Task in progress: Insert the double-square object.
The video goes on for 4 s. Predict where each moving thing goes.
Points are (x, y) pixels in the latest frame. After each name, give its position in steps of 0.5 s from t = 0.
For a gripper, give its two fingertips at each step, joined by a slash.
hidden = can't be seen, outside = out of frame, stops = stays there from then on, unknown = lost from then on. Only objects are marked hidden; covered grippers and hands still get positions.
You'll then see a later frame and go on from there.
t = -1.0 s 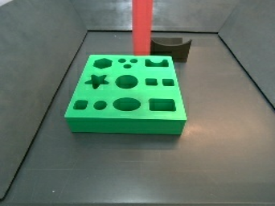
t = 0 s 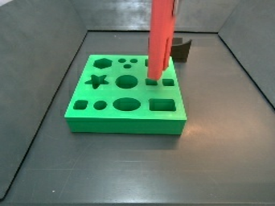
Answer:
red double-square peg: (162, 35) (157, 39) (156, 38) (162, 40) (166, 45) (167, 46) (167, 49) (165, 59) (162, 71)
gripper: (177, 13)/(157, 10) (172, 23)/(157, 18) (169, 24)/(159, 18) (170, 28)/(165, 21) (176, 35)/(172, 28) (175, 37)/(173, 29) (176, 37)/(174, 29) (173, 49)/(171, 41) (171, 62)/(169, 54)

